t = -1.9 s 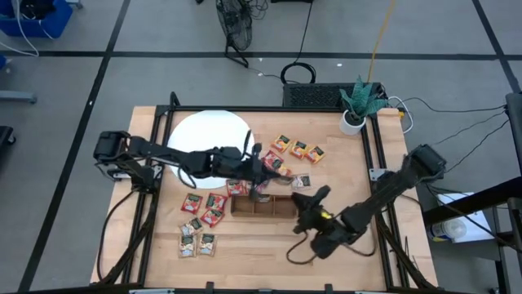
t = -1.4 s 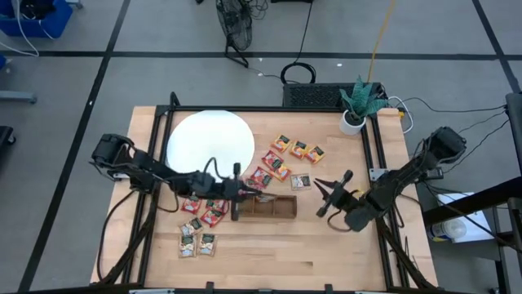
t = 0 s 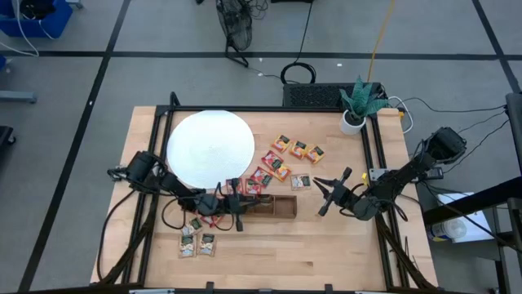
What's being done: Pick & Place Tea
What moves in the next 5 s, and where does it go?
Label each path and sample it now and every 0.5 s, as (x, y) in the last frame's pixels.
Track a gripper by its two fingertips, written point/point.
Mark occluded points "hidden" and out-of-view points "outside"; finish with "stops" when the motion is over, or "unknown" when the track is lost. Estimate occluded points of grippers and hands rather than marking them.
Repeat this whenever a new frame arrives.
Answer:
beige tea bag: (301, 181) (301, 181) (301, 181) (301, 181) (301, 181) hidden hidden hidden hidden hidden (320, 196)
robot's left gripper: (261, 202)/(261, 202) (261, 199)/(261, 201) (261, 196)/(262, 201) (251, 174)/(253, 179) (251, 169)/(253, 173) stops
robot's right gripper: (312, 179)/(313, 178) (312, 179)/(313, 178) (312, 179)/(313, 178) (304, 185)/(306, 181) (296, 182)/(296, 181) (298, 188)/(298, 188) (310, 213)/(310, 213) (308, 183)/(308, 183) (309, 202)/(309, 202) (314, 210)/(313, 208) (322, 213)/(321, 202)

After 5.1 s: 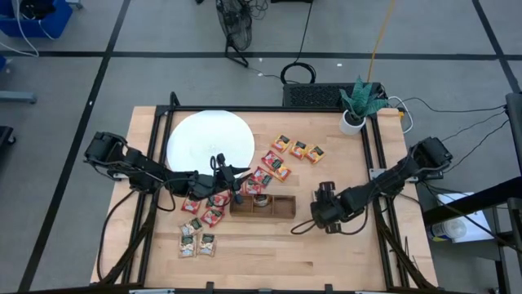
beige tea bag: (320, 196) (319, 194) (313, 185) (299, 175) (294, 172) (293, 172) (292, 172) (290, 173) (283, 178) (271, 187) (260, 200)
robot's left gripper: (251, 169)/(253, 173) (251, 169)/(253, 173) (259, 175)/(261, 179) (276, 170)/(279, 178) (287, 162)/(291, 173) (288, 162)/(291, 171) (288, 163)/(291, 171) (289, 165)/(290, 169) (289, 166)/(289, 166) (270, 184)/(270, 185) (257, 204)/(257, 204)
robot's right gripper: (323, 213)/(321, 204) (328, 209)/(328, 209) (311, 189)/(311, 189) (294, 177)/(294, 177) (292, 178)/(292, 178) (290, 177)/(290, 177) (288, 179)/(288, 179) (288, 178)/(288, 178) (285, 183)/(286, 182) (293, 188)/(294, 186) (299, 182)/(300, 180)

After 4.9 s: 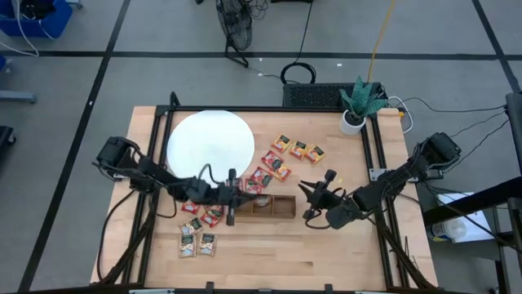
robot's left gripper: (257, 200)/(257, 200) (258, 207)/(258, 207) (261, 205)/(261, 205) (260, 203)/(260, 203) (259, 196)/(259, 199) (257, 189)/(260, 197) (267, 206)/(267, 206) (265, 208)/(265, 208) (262, 209)/(262, 209) (263, 199)/(263, 199) (264, 199)/(264, 200)

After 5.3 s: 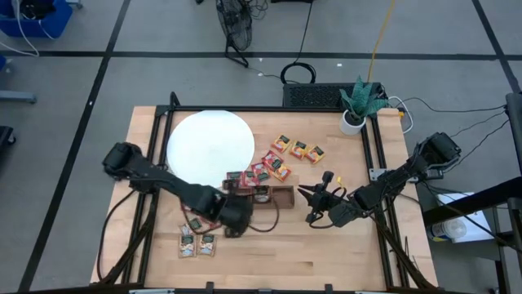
beige tea bag: (188, 246) hidden (188, 246) (189, 245) (191, 245) (193, 245) (203, 240) (223, 216) (257, 178) (259, 168) (261, 158)
beige tea bag: (207, 244) (207, 244) (207, 244) (207, 244) (207, 244) (210, 246) (221, 253) stops
robot's left gripper: (241, 207)/(241, 210) (198, 243)/(200, 255) (184, 254)/(185, 264) (181, 243)/(180, 253) (181, 243)/(180, 253) (187, 244)/(186, 252) (185, 243)/(185, 243) (217, 210)/(217, 210) (246, 162)/(246, 162) (248, 148)/(248, 148) (250, 149)/(250, 149)
robot's right gripper: (297, 187)/(298, 186) (293, 186)/(294, 184) (291, 172)/(292, 170) (287, 170)/(287, 168) (285, 174)/(286, 172) (286, 176)/(287, 174) (285, 178)/(286, 176) (282, 174)/(283, 172) (275, 168)/(276, 167) (275, 157)/(275, 150) (270, 155)/(269, 149)

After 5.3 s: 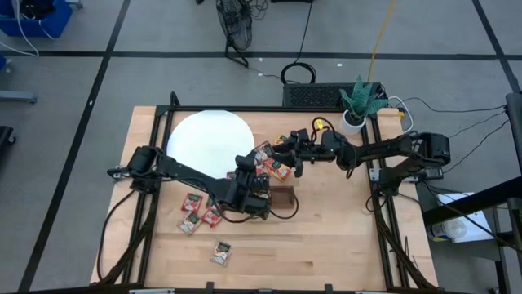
beige tea bag: (262, 152) (262, 167) (263, 182) (263, 194) stops
robot's left gripper: (254, 150)/(254, 150) (254, 151)/(254, 151) (254, 173)/(254, 174) (245, 178)/(245, 178) (245, 175)/(245, 176) (245, 175)/(245, 176) (245, 175)/(245, 176) (245, 179)/(245, 181) (201, 201)/(203, 206) (179, 213)/(184, 219) (178, 218)/(184, 222)
robot's right gripper: (270, 154)/(269, 148) (269, 152)/(269, 152) (269, 156)/(269, 156) (266, 185)/(266, 185) (262, 193)/(262, 193) (262, 191)/(262, 191) (262, 189)/(262, 188) (260, 192)/(260, 182) (266, 191)/(267, 180) stops

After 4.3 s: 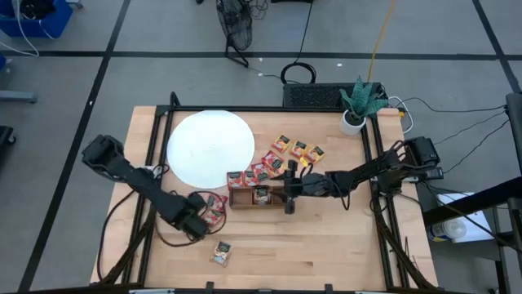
beige tea bag: hidden (190, 223) (193, 230) (196, 234) hidden hidden hidden hidden (213, 222) (233, 187) (242, 178)
red tea bag: hidden (192, 203) (186, 195) stops
robot's left gripper: (181, 213)/(186, 219) (180, 218)/(186, 223) (184, 223)/(190, 227) (196, 233)/(199, 238) (211, 231)/(213, 240) (186, 228)/(189, 236) (185, 230)/(189, 239) (190, 233)/(191, 236) (202, 217)/(202, 217) (230, 185)/(230, 185) (237, 181)/(237, 181)
robot's right gripper: (267, 190)/(268, 179) (268, 195)/(268, 184) (268, 195)/(268, 184) (268, 195)/(268, 184) (268, 192)/(268, 181) (268, 192)/(268, 181) (268, 192)/(268, 181) (268, 192)/(269, 181) (266, 194)/(267, 183) (253, 194)/(252, 185) (247, 187)/(246, 180)

